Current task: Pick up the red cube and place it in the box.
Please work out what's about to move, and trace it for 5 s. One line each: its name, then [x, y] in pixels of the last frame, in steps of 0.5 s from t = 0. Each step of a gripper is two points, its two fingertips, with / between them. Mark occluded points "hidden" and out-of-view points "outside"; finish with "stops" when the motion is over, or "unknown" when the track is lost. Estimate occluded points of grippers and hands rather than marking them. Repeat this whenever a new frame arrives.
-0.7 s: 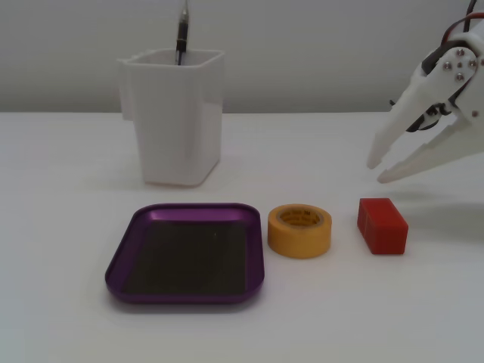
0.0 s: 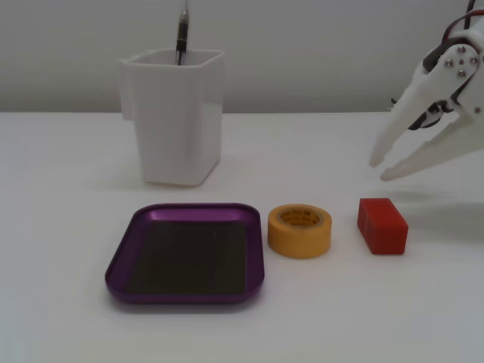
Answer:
red block: [383, 225] [383, 225] [383, 225] [383, 225] [387, 214] [363, 129] [287, 71] [209, 178] [199, 205] [191, 226] [191, 226]
gripper: [378, 170]/[376, 168] [396, 166]/[381, 159] [413, 209]/[361, 204] [404, 232]/[353, 228] [407, 246]/[397, 246] [352, 124]/[342, 119] [266, 127]/[257, 119] [217, 194]/[208, 189] [214, 234]/[205, 230] [212, 225]/[178, 211] [268, 63]/[226, 35]

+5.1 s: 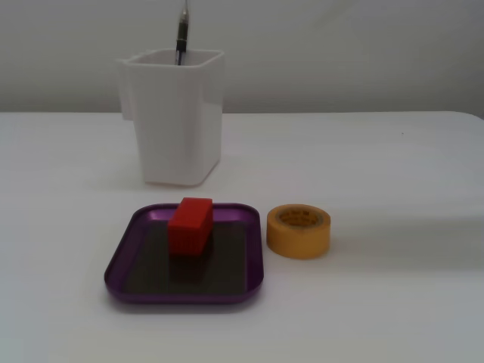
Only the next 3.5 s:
gripper: [300, 36]/[259, 6] [382, 83]/[354, 47] [399, 216]/[368, 193] [405, 227]/[390, 216] [407, 225]/[404, 223] stops

